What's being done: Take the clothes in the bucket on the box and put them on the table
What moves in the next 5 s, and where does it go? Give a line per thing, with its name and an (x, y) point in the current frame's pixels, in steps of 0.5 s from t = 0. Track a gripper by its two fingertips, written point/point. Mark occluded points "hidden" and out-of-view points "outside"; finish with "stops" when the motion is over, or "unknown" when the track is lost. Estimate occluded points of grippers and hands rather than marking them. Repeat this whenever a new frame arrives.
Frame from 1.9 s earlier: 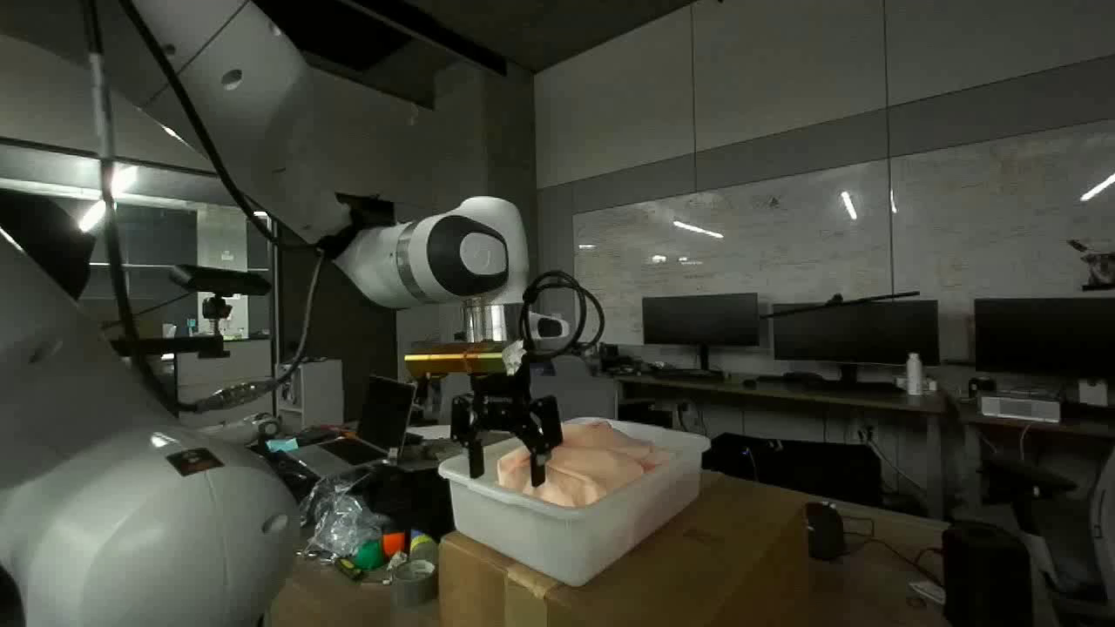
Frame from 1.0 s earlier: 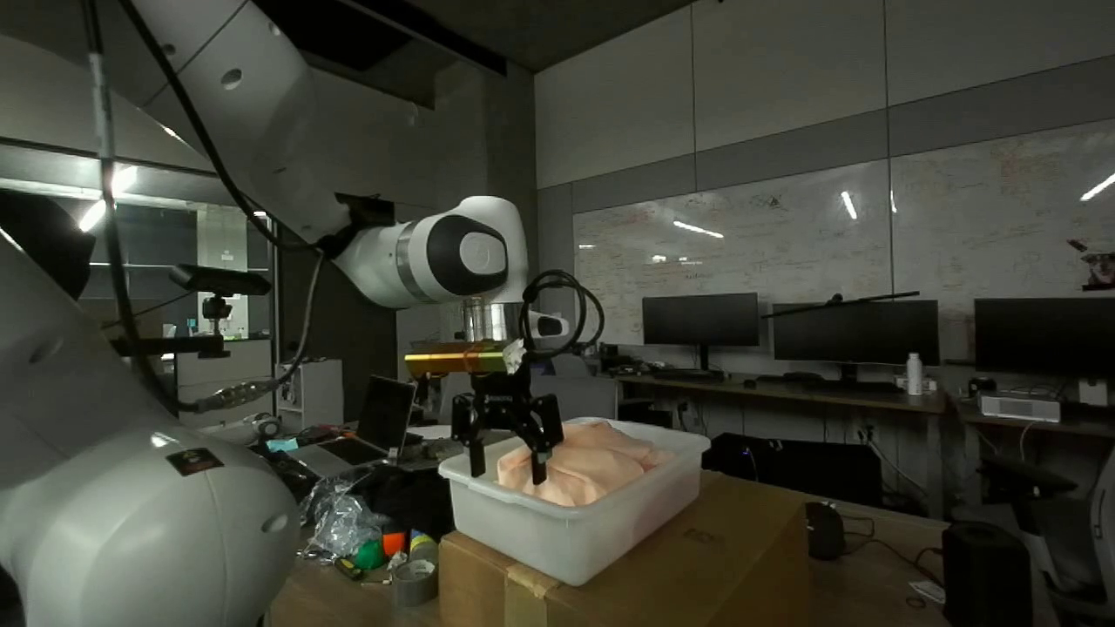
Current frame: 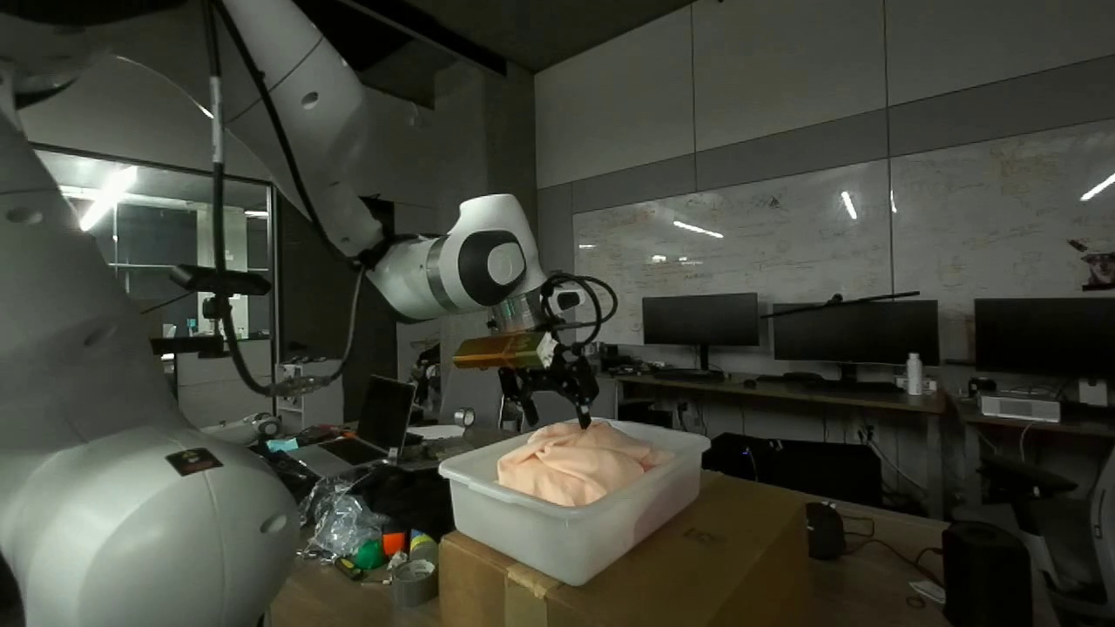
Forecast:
peach shirt: (578, 467) (578, 467) (577, 471) (575, 475) (580, 460) (585, 440) (589, 419) (572, 407) (544, 393) (518, 371) (477, 367)
gripper: (585, 425)/(536, 424) (601, 444)/(556, 439) (606, 472)/(563, 465) (600, 477)/(578, 473) (598, 461)/(593, 460) (606, 403)/(602, 402) (606, 353)/(601, 352) (575, 353)/(571, 353) (542, 317)/(537, 320) (518, 281)/(514, 285) (469, 288)/(465, 291)

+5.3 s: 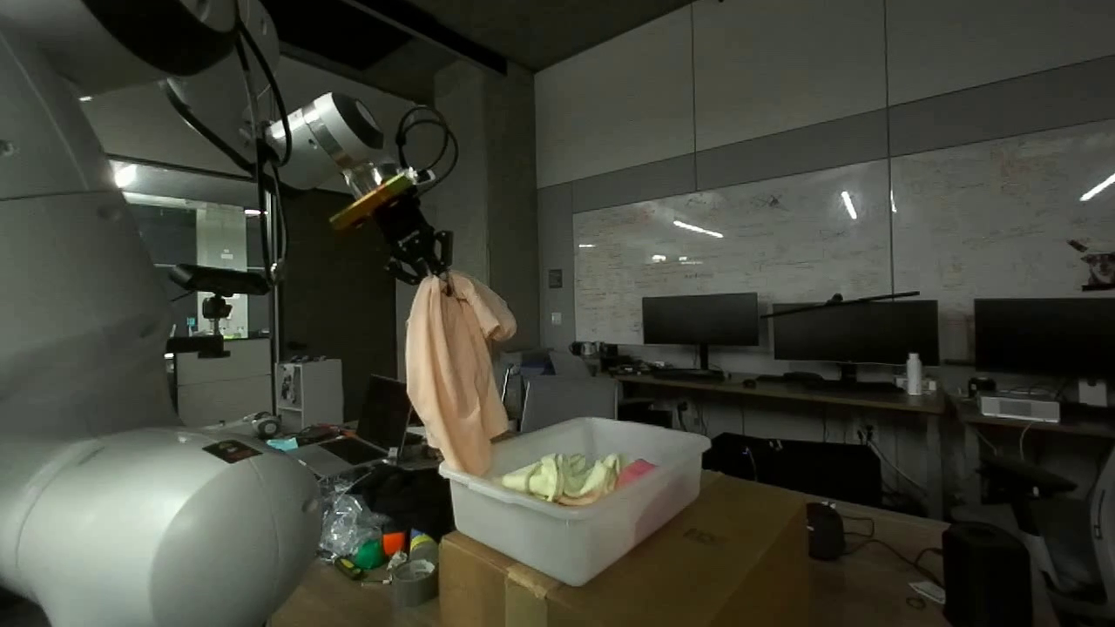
peach shirt: (453, 369) (421, 372) (402, 421) (409, 538) (409, 589) stops
gripper: (451, 294)/(446, 297) (419, 303)/(414, 304) (409, 310)/(403, 310) (428, 319)/(399, 322) (471, 312)/(428, 318) (527, 352)/(486, 356) (561, 383)/(521, 385) (574, 408)/(534, 405) (573, 428)/(536, 418) (575, 447)/(540, 434) (572, 468)/(538, 454)

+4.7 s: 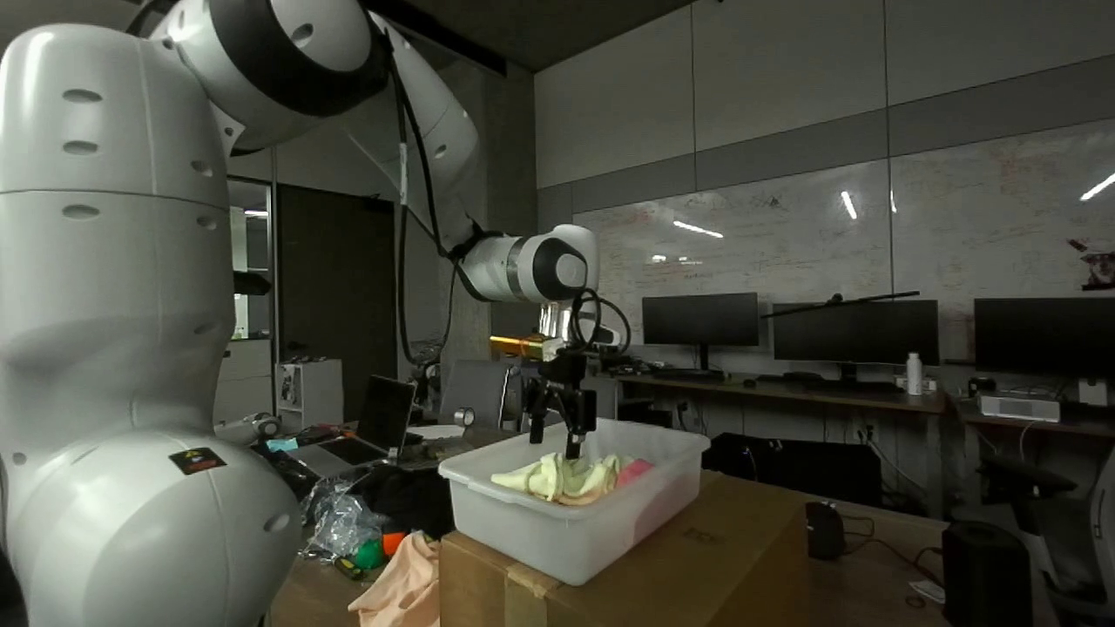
pale yellow garment: (563, 481) (563, 481) (563, 481) (563, 480) (563, 477) (569, 457) (582, 406) (555, 373) (495, 379) (458, 383) (436, 389)
gripper: (573, 458)/(538, 445) (574, 473)/(540, 459) (578, 479)/(545, 464) (571, 483)/(552, 474) (565, 476)/(563, 475) (579, 444)/(576, 442) (587, 371)/(583, 370) (558, 322)/(555, 322) (482, 346)/(478, 348) (445, 353)/(440, 354) (434, 345)/(430, 345)

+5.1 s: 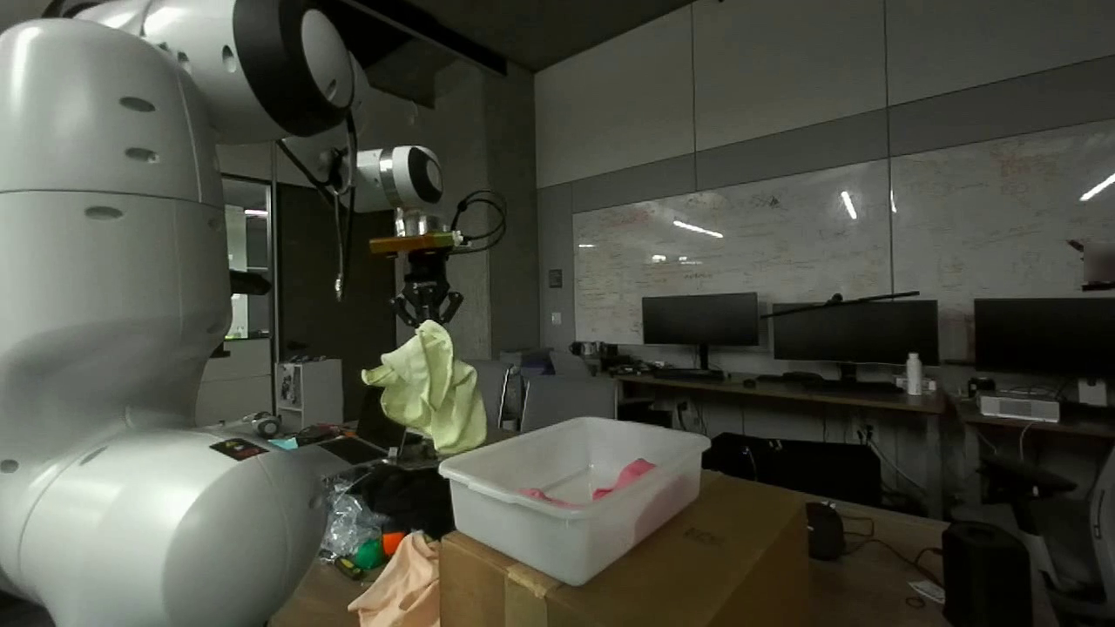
pale yellow garment: (432, 390) (419, 570) (418, 582) stops
gripper: (435, 348)/(430, 348) (452, 372)/(420, 379) (497, 361)/(451, 373) (550, 372)/(504, 382) (585, 425)/(540, 421) (605, 458)/(562, 445) (614, 473)/(572, 459) (629, 482)/(587, 474) (633, 487)/(592, 479) (643, 497)/(602, 491) (644, 505)/(615, 501)

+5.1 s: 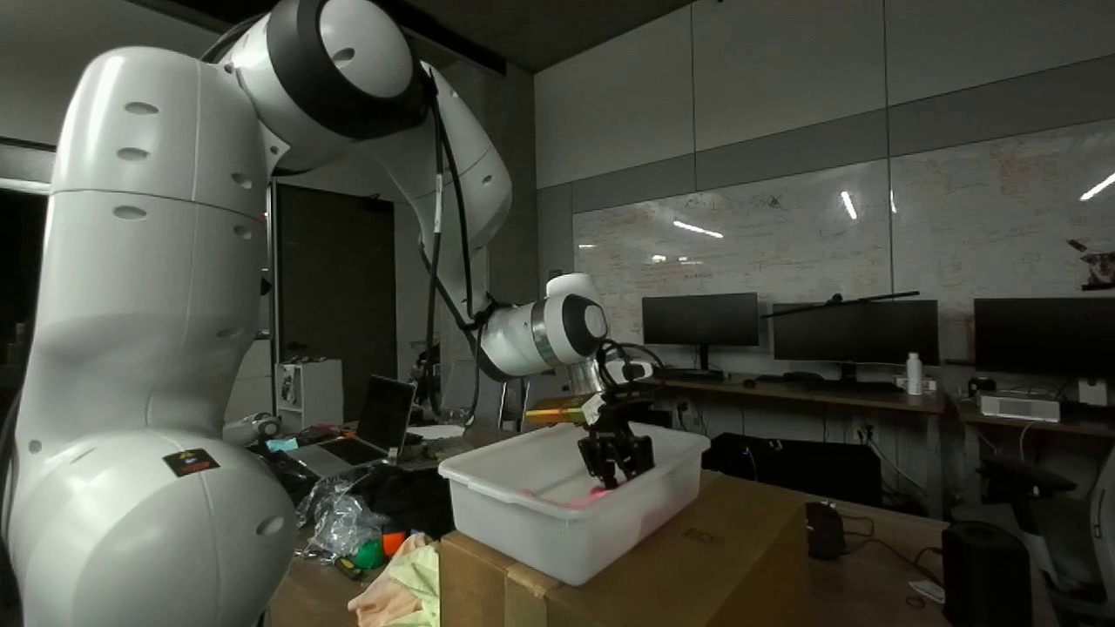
pink cloth: (608, 505) (603, 501) (603, 474) (584, 442) (553, 415) (495, 404) (426, 421) (397, 475) (401, 590) stops
gripper: (643, 506)/(617, 502) (633, 507)/(629, 507) (640, 470)/(636, 470) (630, 383)/(626, 384) (593, 346)/(589, 347) (499, 371)/(495, 372) (433, 365)/(428, 367) (424, 374)/(404, 378) (471, 370)/(425, 384) (536, 374)/(485, 388) (562, 387)/(508, 397)

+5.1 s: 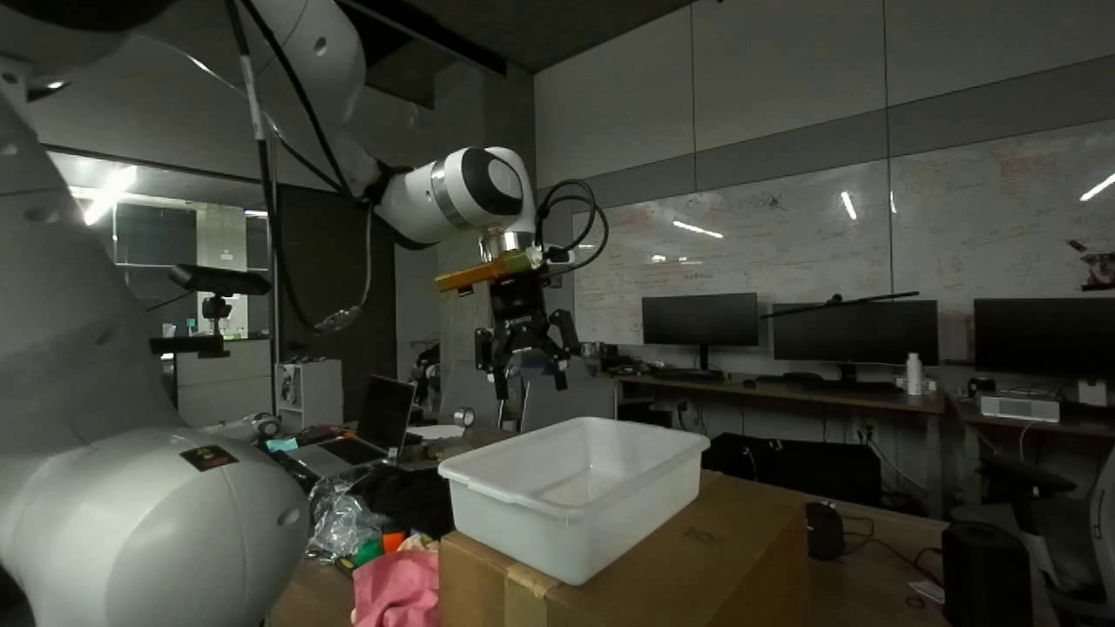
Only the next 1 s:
gripper: (563, 389)/(508, 399) (569, 402)/(513, 410) (577, 419)/(520, 423)

